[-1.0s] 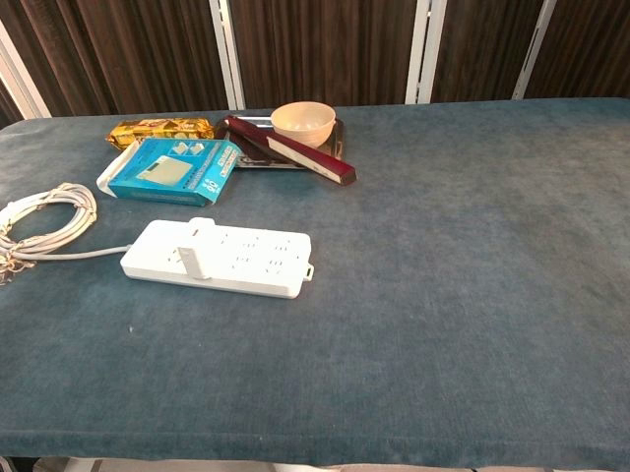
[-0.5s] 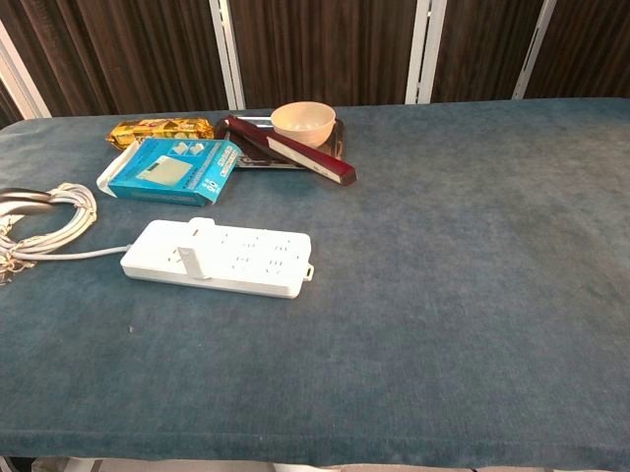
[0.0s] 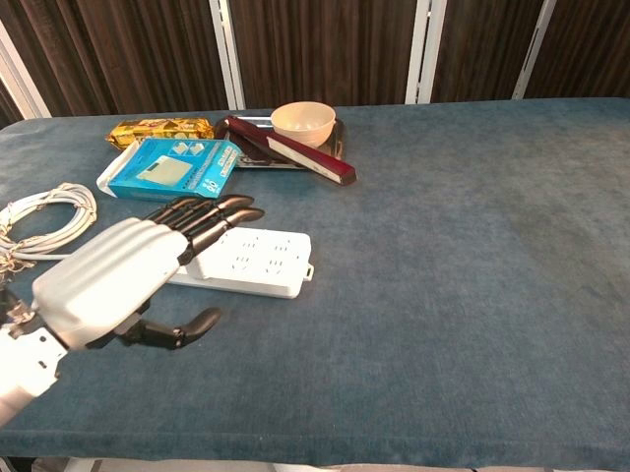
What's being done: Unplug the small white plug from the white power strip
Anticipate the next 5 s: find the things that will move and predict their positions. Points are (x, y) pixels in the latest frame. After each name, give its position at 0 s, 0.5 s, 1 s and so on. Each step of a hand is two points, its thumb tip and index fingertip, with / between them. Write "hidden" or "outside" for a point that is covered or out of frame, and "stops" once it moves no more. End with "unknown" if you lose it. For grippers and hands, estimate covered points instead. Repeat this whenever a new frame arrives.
small white plug: (199, 252) (199, 252) (200, 250) (199, 248) (202, 247) (218, 247) (244, 265) (250, 270) (251, 271) (251, 257) (220, 245)
white power strip: (218, 259) (218, 259) (218, 257) (217, 255) (217, 254) (233, 255) (258, 274) (263, 279) stops
coiled white cable: (42, 226) (42, 226) (42, 226) (42, 226) (42, 226) (50, 225) (60, 226) stops
left robot hand: (219, 312)/(264, 212) (220, 291)/(261, 211) (217, 285)/(252, 215) (212, 279)/(242, 229) (213, 278)/(230, 249) (229, 278)/(243, 253) (254, 296)/(269, 271) (260, 301)/(275, 276) (261, 303)/(275, 279) (262, 288)/(274, 266) (235, 275)/(246, 251)
right robot hand: outside outside outside outside outside (529, 300)/(451, 190) (392, 289)/(327, 245) (368, 307)/(304, 274) (364, 309)/(299, 278) (363, 310)/(298, 278) (375, 278)/(308, 246)

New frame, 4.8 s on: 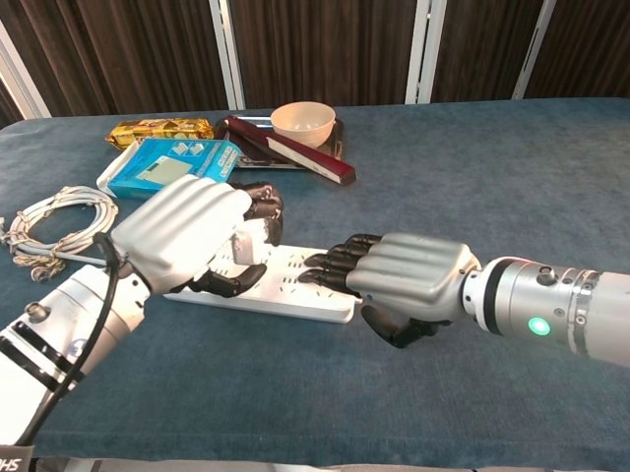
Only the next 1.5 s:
small white plug: (250, 235) (175, 259) (114, 275) (110, 283)
left robot hand: (264, 266)/(273, 244) (191, 289)/(206, 262) (124, 302)/(160, 235) outside
right robot hand: (363, 310)/(298, 278) (394, 230)/(324, 196) (449, 181)/(370, 143) outside

